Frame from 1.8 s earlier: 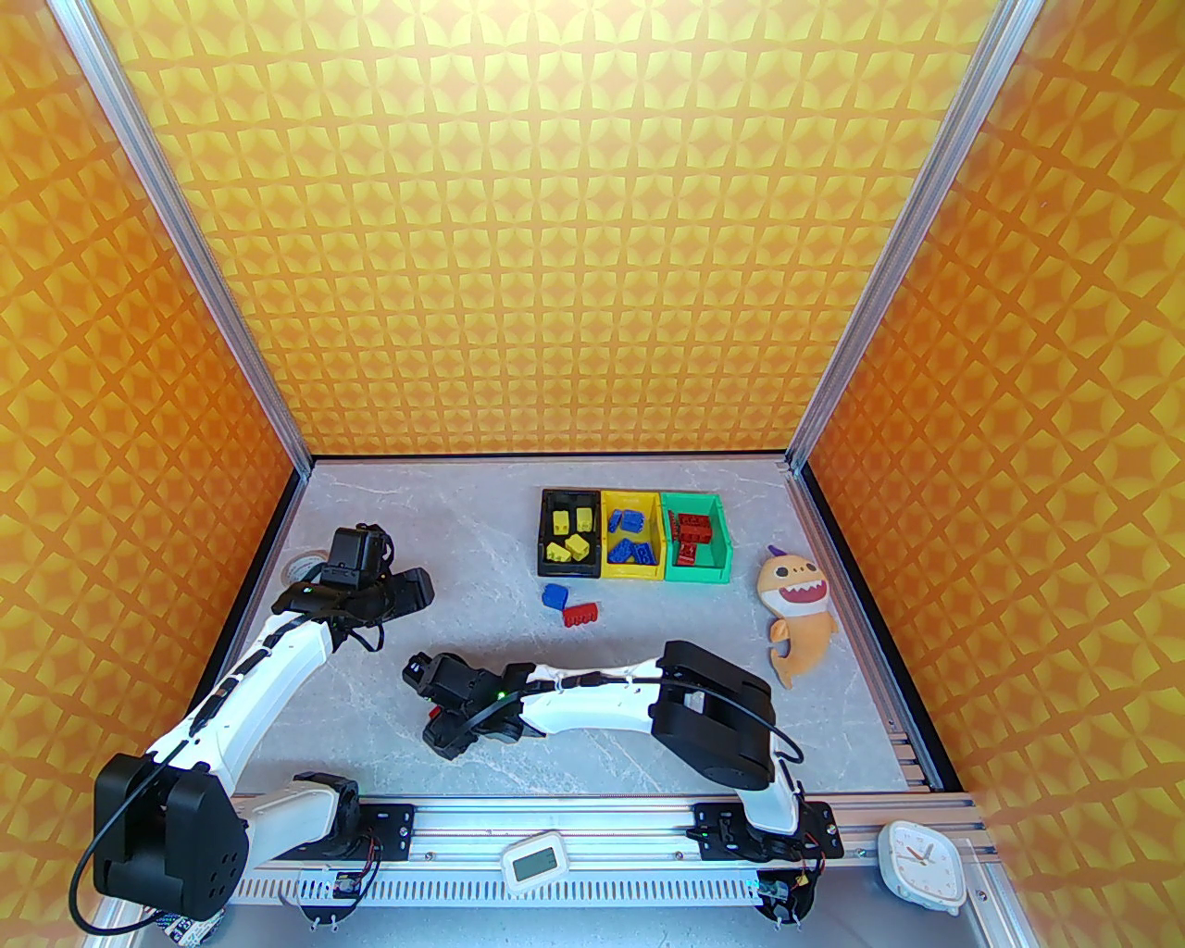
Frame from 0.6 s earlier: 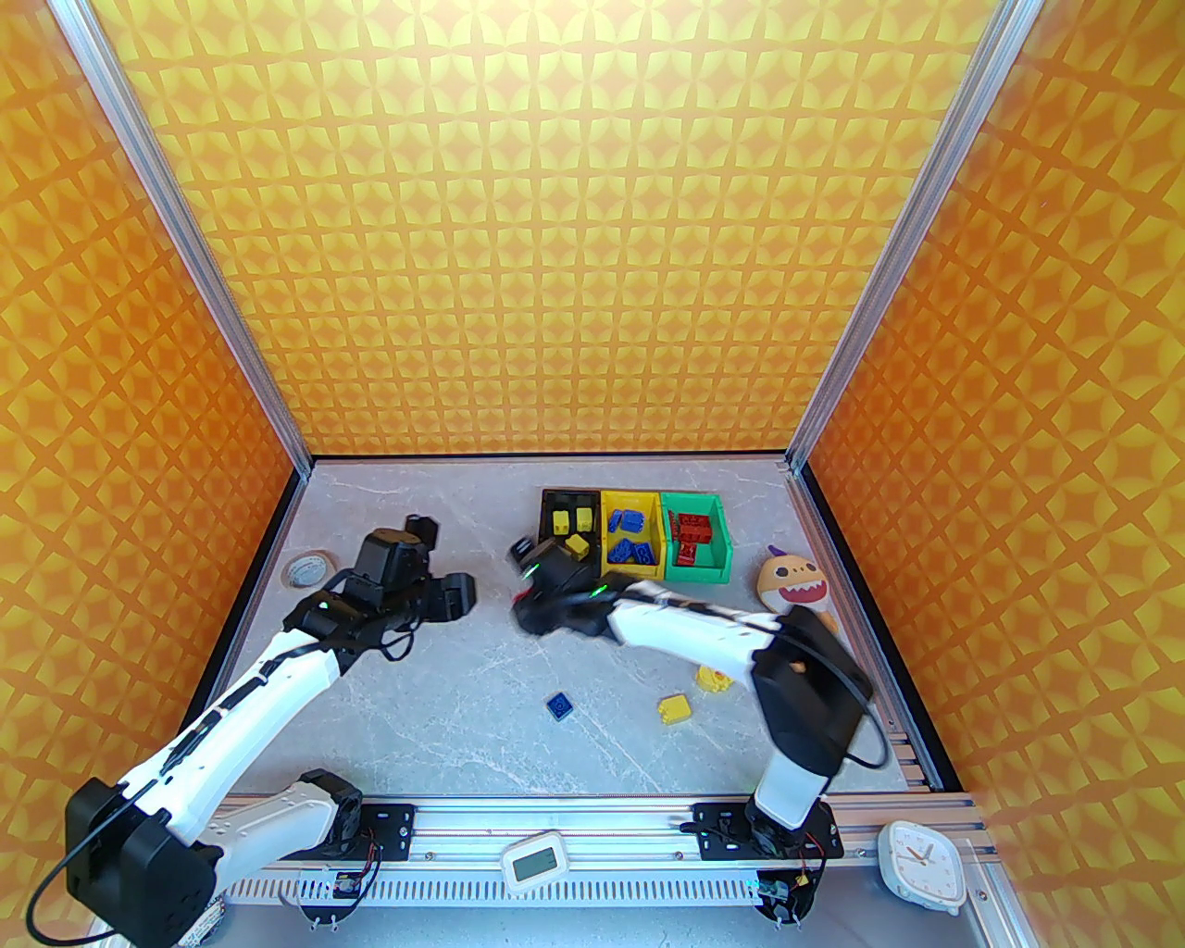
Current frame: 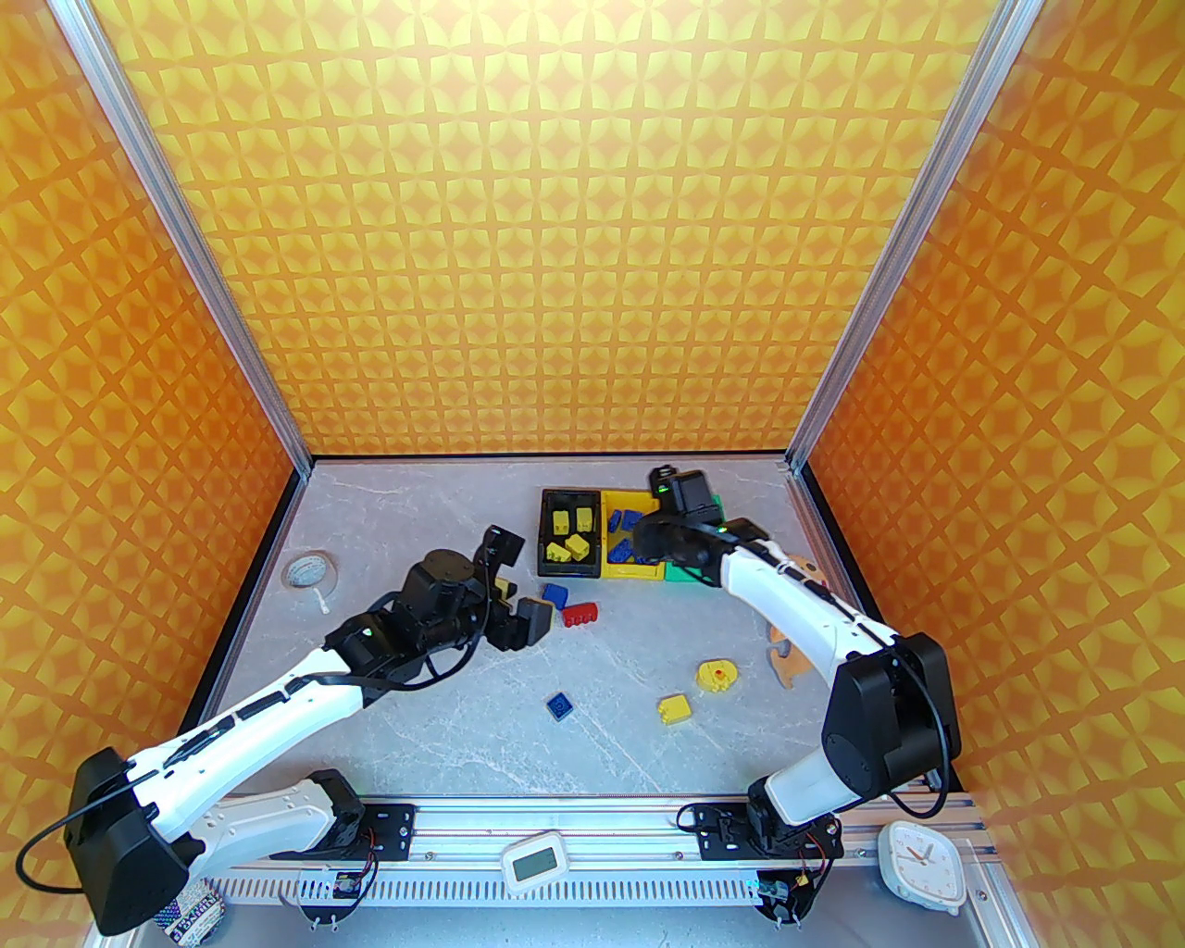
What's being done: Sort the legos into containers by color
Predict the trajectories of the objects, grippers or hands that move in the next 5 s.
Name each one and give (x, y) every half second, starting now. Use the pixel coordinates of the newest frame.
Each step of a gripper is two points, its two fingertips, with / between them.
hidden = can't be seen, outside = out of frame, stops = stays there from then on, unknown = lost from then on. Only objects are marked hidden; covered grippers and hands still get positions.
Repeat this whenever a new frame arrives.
small blue lego brick: (559, 705) (559, 705) (559, 705) hidden hidden hidden hidden hidden hidden hidden (631, 546)
left gripper: (544, 609)/(504, 585) (554, 611)/(513, 587) (559, 624)/(520, 600) (567, 678)/(537, 649) (576, 711)/(549, 679) (571, 715)/(552, 692) (579, 677)/(563, 660) (599, 615)/(582, 599) (620, 553)/(602, 539) (608, 530)/(583, 513) (575, 533)/(538, 510)
right gripper: (639, 544)/(654, 528) (683, 531)/(698, 518) (674, 528)/(707, 511) (663, 540)/(695, 517) (657, 548)/(689, 523) (657, 550)/(690, 524) (660, 553)/(694, 526) (665, 557)/(699, 530) (670, 561)/(703, 534) (655, 572)/(688, 544) (628, 588)/(658, 558)

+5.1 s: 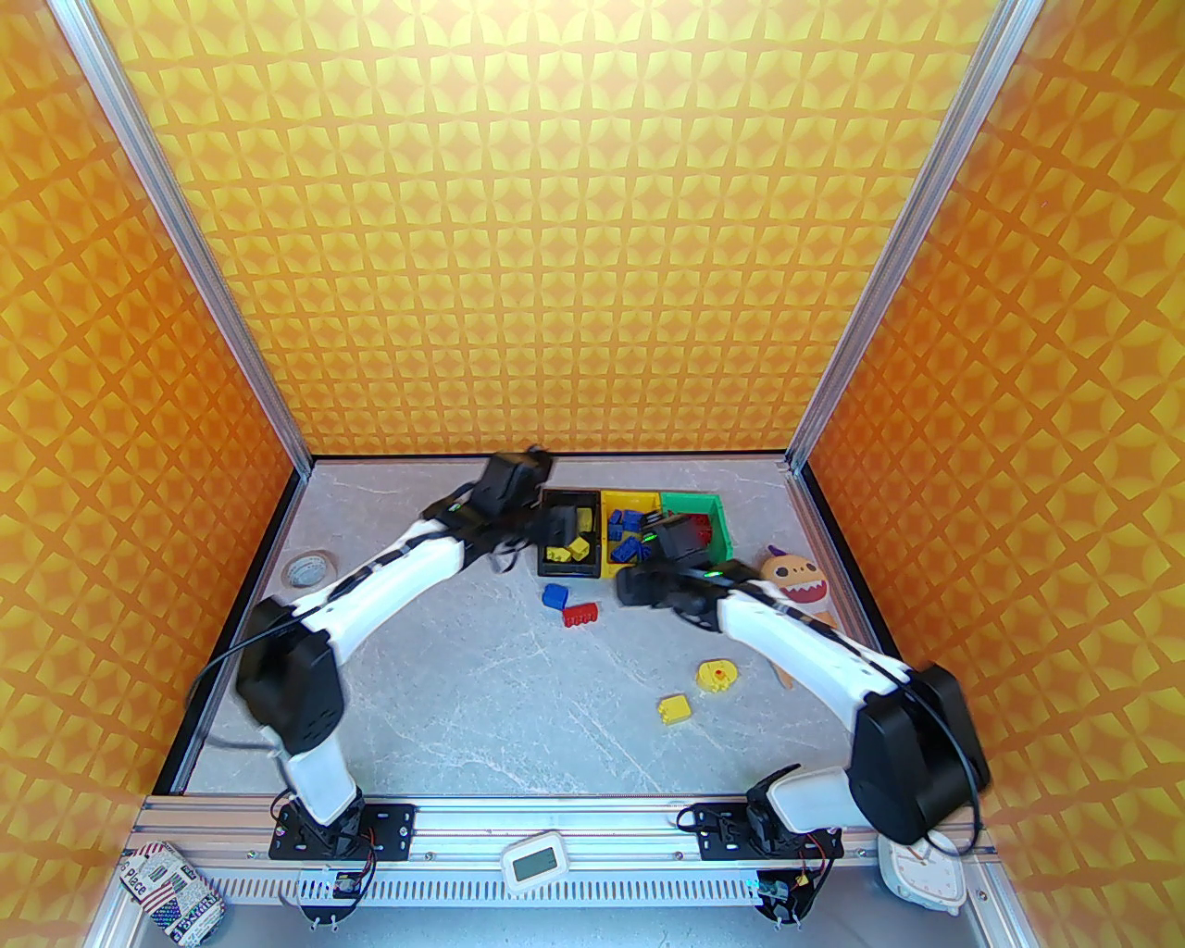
long red lego brick: (580, 615) hidden hidden hidden hidden (693, 537) (693, 537) hidden (693, 537) stops
left gripper: (568, 533)/(530, 509) (530, 552)/(489, 528) (528, 552)/(487, 528) (524, 551)/(485, 527) (518, 550)/(479, 525) (509, 548)/(468, 522) (507, 557)/(467, 530) (541, 609)/(509, 580) (564, 612)/(536, 581) (571, 611)/(544, 583) (570, 606)/(544, 585)
right gripper: (622, 591)/(652, 561) (559, 630)/(585, 600) (567, 622)/(583, 604) (584, 592)/(601, 572) (626, 545)/(646, 527) (676, 520)/(707, 505) (670, 509)/(705, 494) (657, 537)/(691, 511) (656, 558)/(689, 529) stops

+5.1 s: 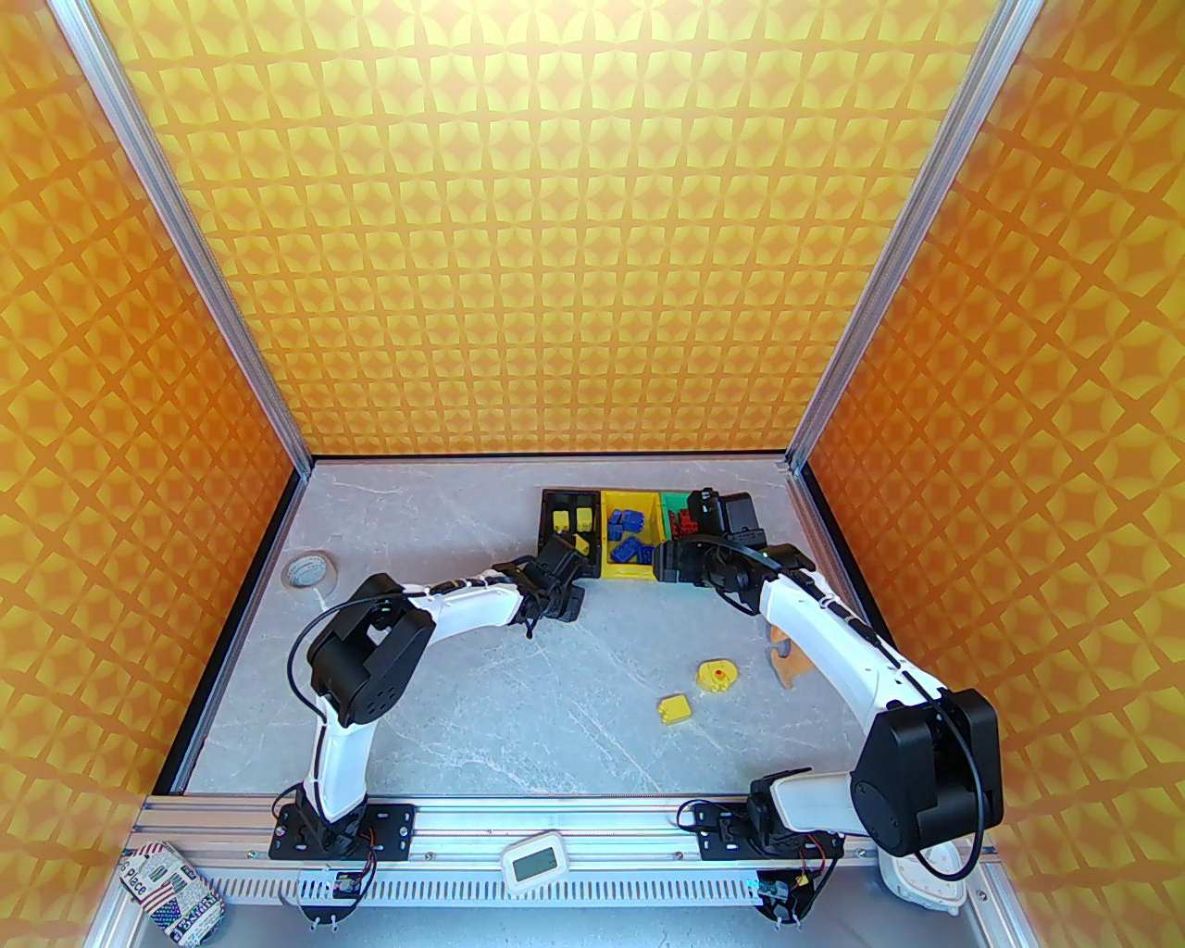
round yellow lego piece: (717, 676) (717, 676) (717, 676) (717, 676) (717, 676) (717, 676) (717, 676) (714, 676) (699, 675) (682, 674) (680, 658)
left gripper: (570, 605)/(544, 585) (566, 604)/(548, 588) (589, 585)/(570, 568) (622, 544)/(605, 528) (620, 547)/(595, 525) (617, 551)/(585, 523) (611, 550)/(576, 520) (598, 550)/(563, 520) stops
right gripper: (659, 565)/(693, 535) (663, 565)/(696, 535) (665, 565)/(698, 535) (674, 568)/(709, 539) (679, 581)/(714, 553) (683, 593)/(718, 567) (688, 620)/(724, 597) (686, 652)/(722, 632) (674, 659)/(712, 645) (664, 657)/(699, 649) (668, 652)/(691, 642)

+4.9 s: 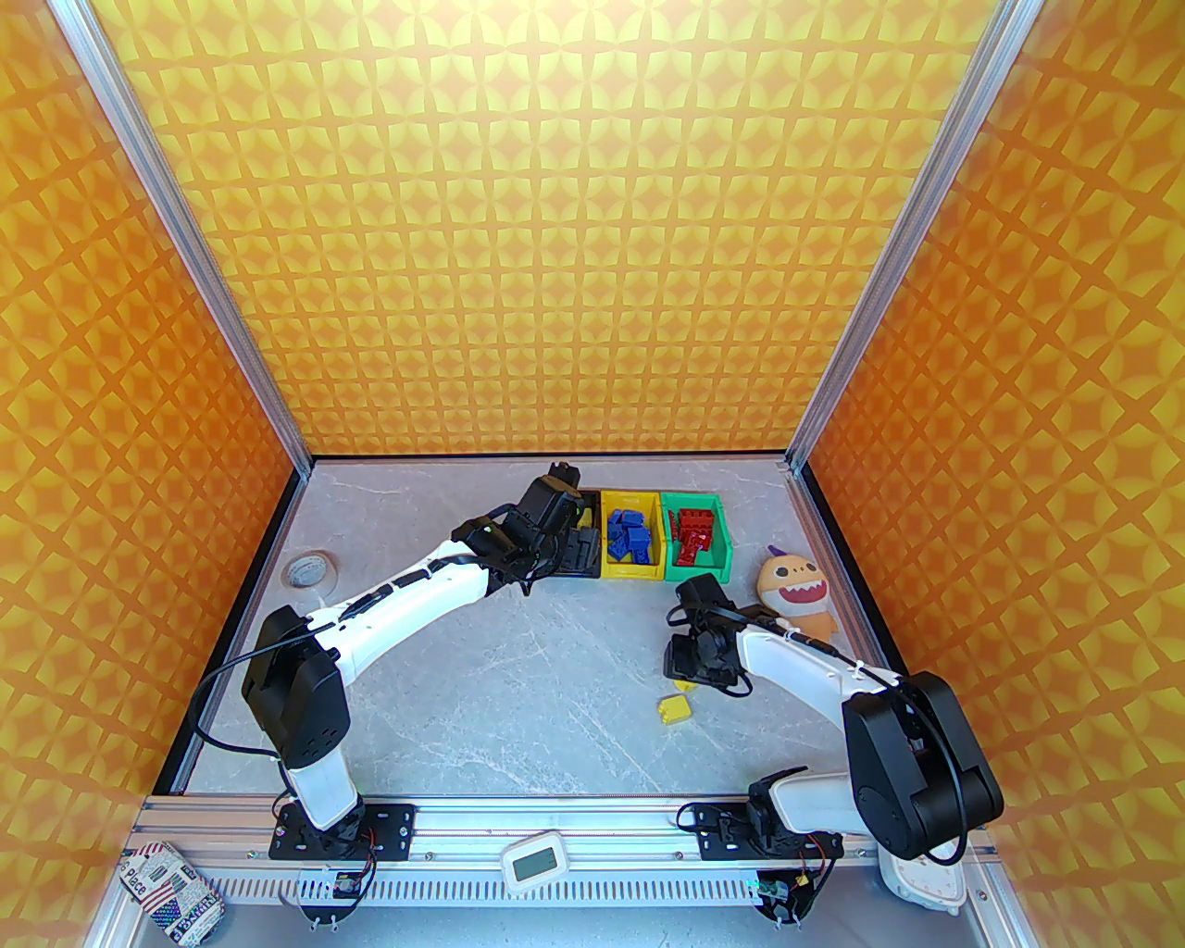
round yellow lego piece: (685, 676) (657, 589) (613, 564) (568, 540) (559, 535) (559, 535) (559, 535) (559, 535) (559, 535) hidden hidden
left gripper: (591, 552)/(556, 520) (585, 557)/(550, 526) (565, 566)/(530, 534) (545, 574)/(510, 543) (563, 598)/(526, 568) (632, 663)/(604, 632) (677, 717)/(654, 683) (690, 729)/(669, 697) (682, 708)/(667, 687) (657, 645)/(641, 625) (632, 582)/(616, 562)
right gripper: (674, 668)/(696, 659) (646, 587)/(668, 576) (611, 557)/(637, 542) (576, 526)/(606, 509) (607, 530)/(643, 505) (660, 502)/(701, 478) (664, 498)/(706, 474) (667, 507)/(709, 483) (668, 516)/(711, 490) (674, 521)/(719, 496) (681, 526)/(726, 503)

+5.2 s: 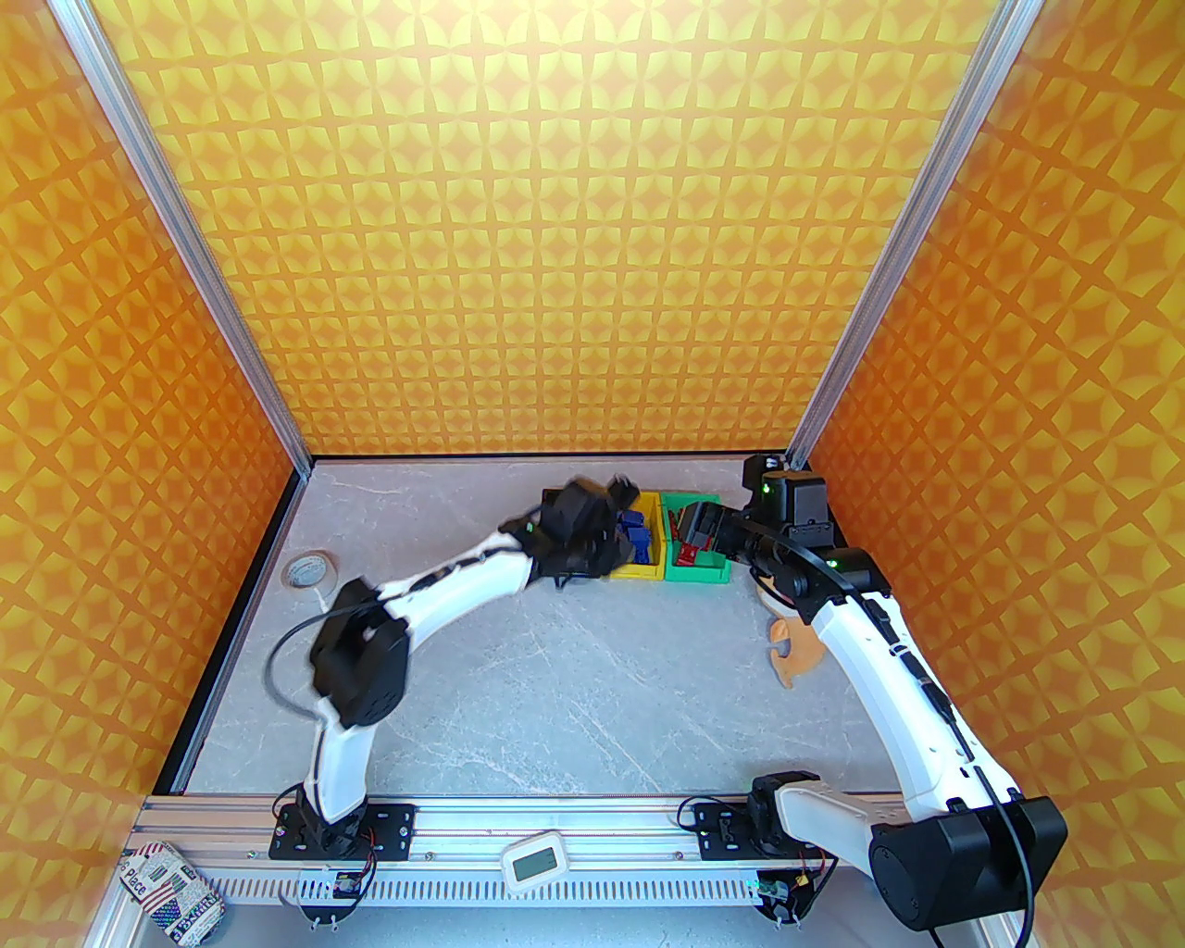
left gripper: (622, 557)/(605, 537) (609, 541)/(584, 520) (595, 525)/(562, 503) (541, 520)/(500, 499) (476, 517)/(429, 498) (411, 515)/(357, 496) (407, 536)/(353, 523) (403, 557)/(349, 549) (400, 574)/(346, 570) stops
right gripper: (683, 528)/(729, 505) (680, 533)/(726, 511) (676, 538)/(723, 516) (685, 538)/(732, 517) (697, 536)/(745, 518) (709, 535)/(757, 518) (712, 543)/(762, 532) (716, 551)/(767, 545) (714, 559)/(766, 557) (693, 568)/(743, 565) (683, 573)/(735, 569)

